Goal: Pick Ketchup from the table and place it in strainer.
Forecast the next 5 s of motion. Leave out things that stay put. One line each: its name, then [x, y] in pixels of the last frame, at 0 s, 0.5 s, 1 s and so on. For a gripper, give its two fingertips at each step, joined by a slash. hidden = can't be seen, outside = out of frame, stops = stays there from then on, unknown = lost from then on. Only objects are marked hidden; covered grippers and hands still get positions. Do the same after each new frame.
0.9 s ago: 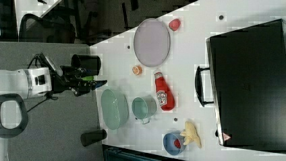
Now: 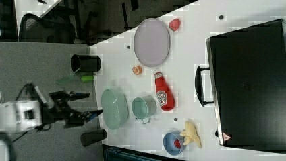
red ketchup bottle: [164, 92] [164, 92] [164, 92] [164, 91] [164, 90] [156, 89] [140, 89] [124, 89] [113, 97] [102, 105] [101, 108]
black robot gripper: [102, 111]/[89, 95] [121, 104]/[110, 95] [139, 97]/[131, 95] [153, 95]/[147, 94] [166, 97]/[162, 96] [164, 98]/[161, 97] [149, 98]/[145, 97] [133, 98]/[129, 97] [121, 106]/[117, 105] [108, 114]/[106, 113] [105, 117]/[103, 116]

